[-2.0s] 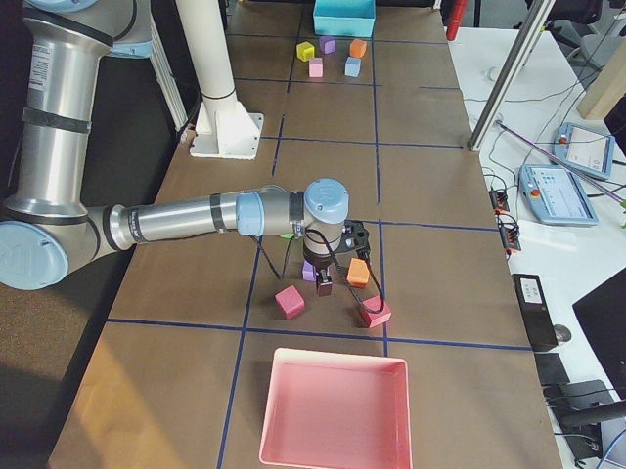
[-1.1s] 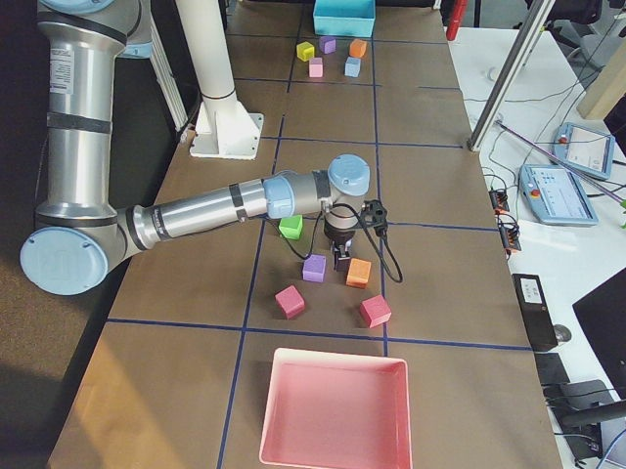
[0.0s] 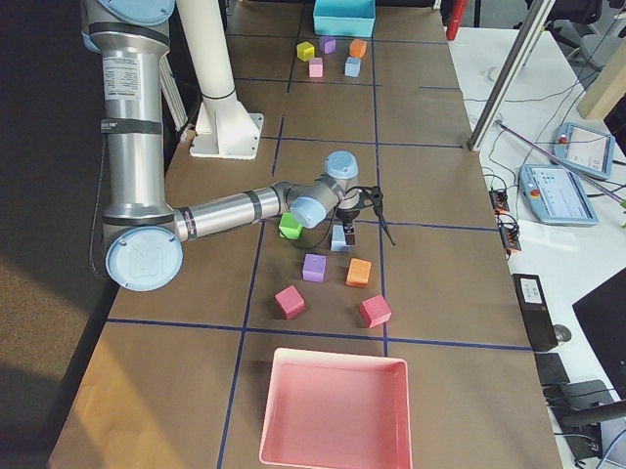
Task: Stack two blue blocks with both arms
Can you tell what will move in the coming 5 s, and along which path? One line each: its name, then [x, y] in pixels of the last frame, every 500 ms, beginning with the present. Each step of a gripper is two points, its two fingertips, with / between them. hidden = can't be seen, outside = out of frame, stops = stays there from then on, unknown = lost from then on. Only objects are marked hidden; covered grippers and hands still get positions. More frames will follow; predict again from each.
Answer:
light blue block: [340, 238] [342, 235] [344, 232] [345, 229] [347, 196] [348, 160] [349, 129] [350, 134] stops
robot's left gripper: outside outside outside outside/[331, 0] outside outside outside/[331, 0] outside outside outside outside/[359, 3]
robot's right gripper: [349, 221]/[352, 244] [345, 225]/[347, 247] [340, 231]/[342, 253] [343, 227]/[345, 241] [351, 168]/[353, 180] [353, 127]/[353, 137] [349, 128]/[349, 137] [351, 126]/[351, 138] [369, 117]/[369, 133] [388, 153]/[395, 173] [361, 222]/[376, 248]

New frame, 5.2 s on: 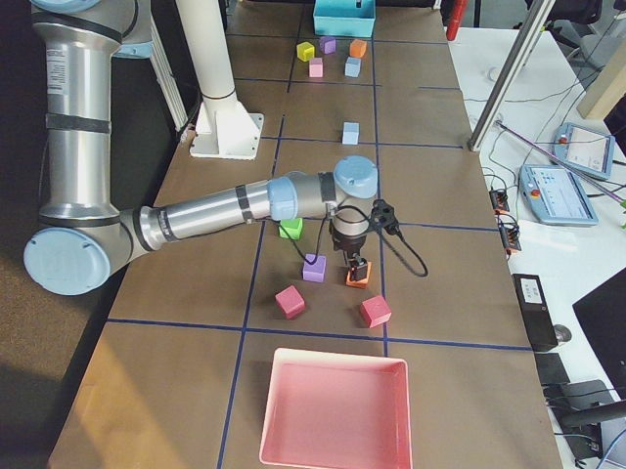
light blue block: [352, 66] [352, 66] [352, 66] [352, 66] [352, 67] [352, 82] [353, 96] [353, 110] [352, 115] [351, 119] [351, 120]
robot's left gripper: [362, 2]/[358, 10] [359, 28]/[356, 36] [355, 49]/[352, 59] [354, 60]/[350, 70] [354, 66]/[350, 76] [357, 69]/[355, 75] [359, 78]/[358, 85] [354, 109]/[354, 117] [352, 119]/[352, 128] [353, 120]/[352, 129] [357, 111]/[357, 124]
robot's right gripper: [340, 249]/[355, 277] [308, 281]/[321, 312] [305, 283]/[317, 314] stops

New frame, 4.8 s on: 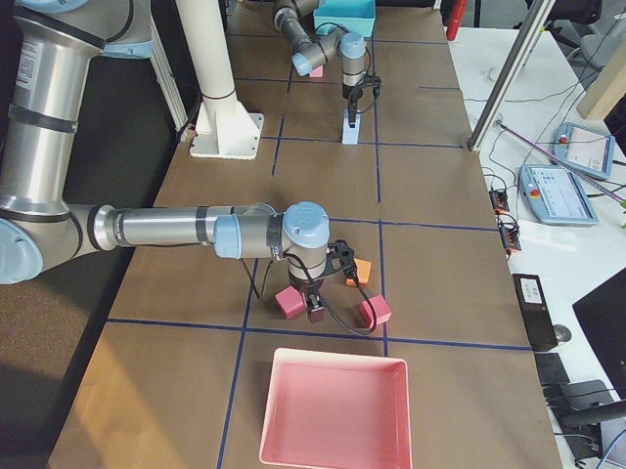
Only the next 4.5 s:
robot's left gripper: [354, 115]/[353, 129] [361, 99]/[361, 111] [366, 61]/[362, 72] [365, 12]/[358, 20] outside/[338, 1] outside stops

